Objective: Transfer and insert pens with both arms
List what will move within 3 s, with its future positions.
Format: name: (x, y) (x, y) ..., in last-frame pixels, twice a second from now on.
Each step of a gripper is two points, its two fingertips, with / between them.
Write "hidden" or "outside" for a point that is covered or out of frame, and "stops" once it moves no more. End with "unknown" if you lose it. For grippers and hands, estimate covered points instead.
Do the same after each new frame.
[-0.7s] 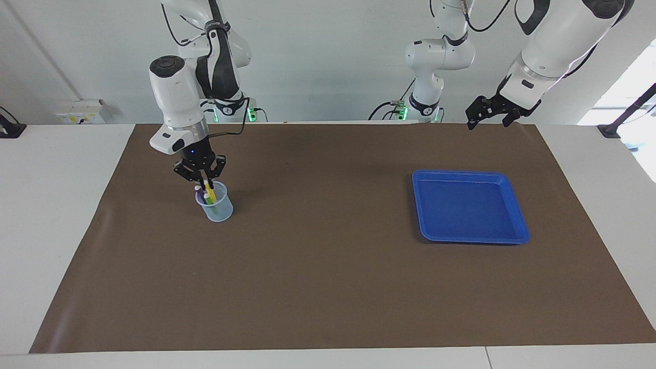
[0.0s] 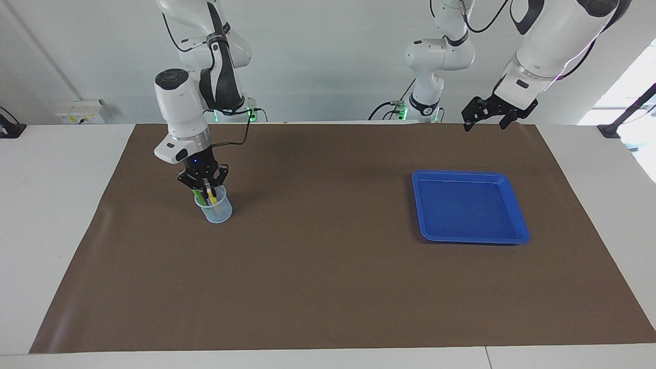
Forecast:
robot's right gripper: (209, 197)/(215, 196) (210, 198)/(216, 197) (203, 198)/(222, 195) (194, 195)/(226, 191) (179, 178)/(214, 174) (157, 152)/(196, 151) (155, 146)/(193, 146)

